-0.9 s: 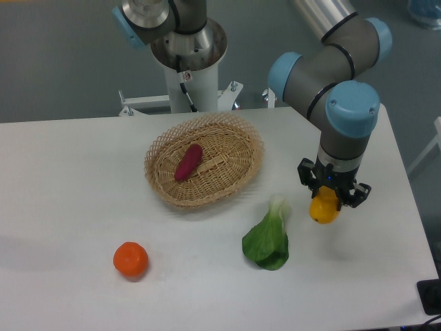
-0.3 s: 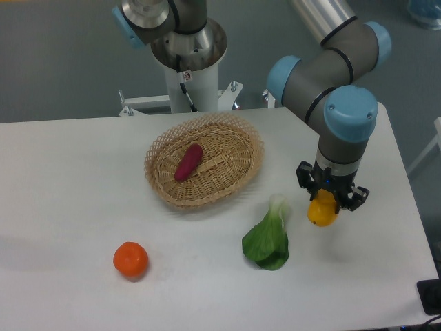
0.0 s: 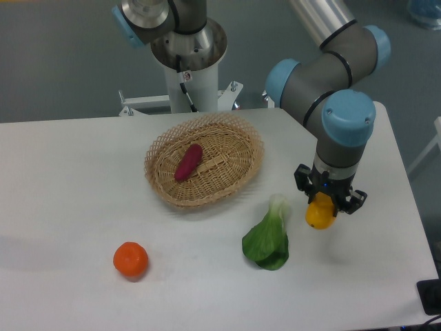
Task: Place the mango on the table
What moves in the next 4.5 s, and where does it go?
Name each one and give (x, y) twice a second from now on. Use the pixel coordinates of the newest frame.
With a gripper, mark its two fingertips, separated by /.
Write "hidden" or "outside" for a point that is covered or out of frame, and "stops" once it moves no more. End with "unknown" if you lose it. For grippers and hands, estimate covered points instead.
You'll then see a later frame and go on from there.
yellow mango: (321, 210) (294, 237) (252, 251) (231, 259) (215, 266) (213, 274) (212, 282) stops
gripper: (331, 209)/(318, 203) (303, 234)/(291, 227) (256, 256)/(245, 248) (221, 268)/(211, 260) (219, 274)/(203, 262) (219, 274)/(190, 251) (241, 273)/(209, 251) (299, 260)/(261, 244) (334, 242)/(293, 225) (362, 227)/(321, 209)

